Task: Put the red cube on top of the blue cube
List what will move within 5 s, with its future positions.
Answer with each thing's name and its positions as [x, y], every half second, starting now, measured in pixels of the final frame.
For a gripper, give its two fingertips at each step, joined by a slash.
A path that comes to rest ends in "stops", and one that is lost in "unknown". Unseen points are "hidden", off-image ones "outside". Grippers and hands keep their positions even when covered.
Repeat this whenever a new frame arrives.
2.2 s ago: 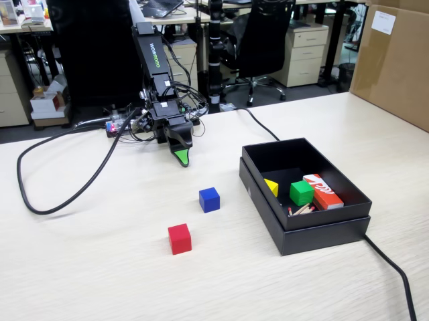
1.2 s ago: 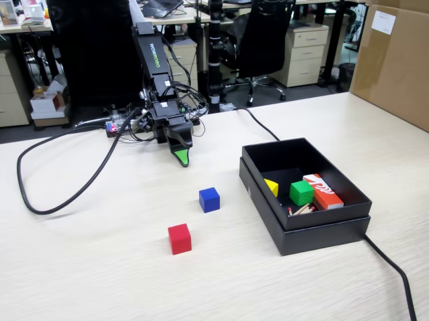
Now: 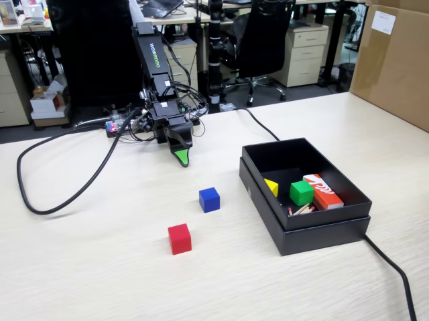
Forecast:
red cube: [180, 239] [180, 239] [180, 239] [180, 239] [180, 239] [180, 239] [180, 239] [180, 239] [180, 239] [178, 234] [177, 217]
black robot gripper: [185, 166]/[186, 165] [184, 164]/[188, 157] [179, 167]/[182, 159] [170, 173]/[169, 167] [171, 204]/[171, 208] [178, 222]/[179, 233] [180, 230]/[183, 242] [180, 232]/[184, 244] [180, 232]/[183, 245] [180, 231]/[182, 243] [179, 218]/[181, 228]

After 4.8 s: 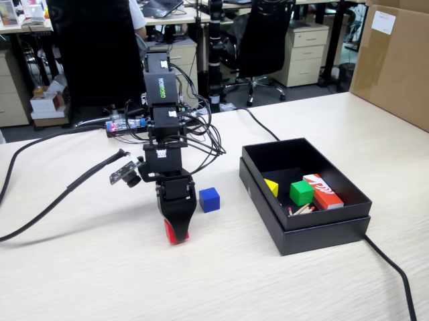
red cube: [177, 230] [178, 198] [206, 171] [211, 171] [209, 178] [208, 181] [208, 184] [209, 189] stops
black robot gripper: [179, 230]/[181, 241] [180, 201]/[182, 210] [207, 174]/[210, 181] [212, 174]/[215, 181] [210, 180]/[213, 188] [209, 183]/[212, 191] [209, 185]/[212, 193] [210, 185]/[214, 194] [207, 179]/[217, 185] [195, 158]/[208, 155] [181, 157]/[189, 154]

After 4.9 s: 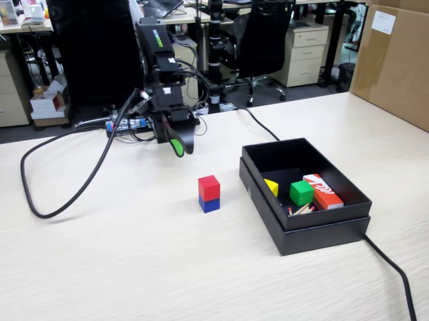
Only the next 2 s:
black robot gripper: [181, 156]/[190, 153] [183, 161]/[188, 159] [184, 166]/[185, 164] stops

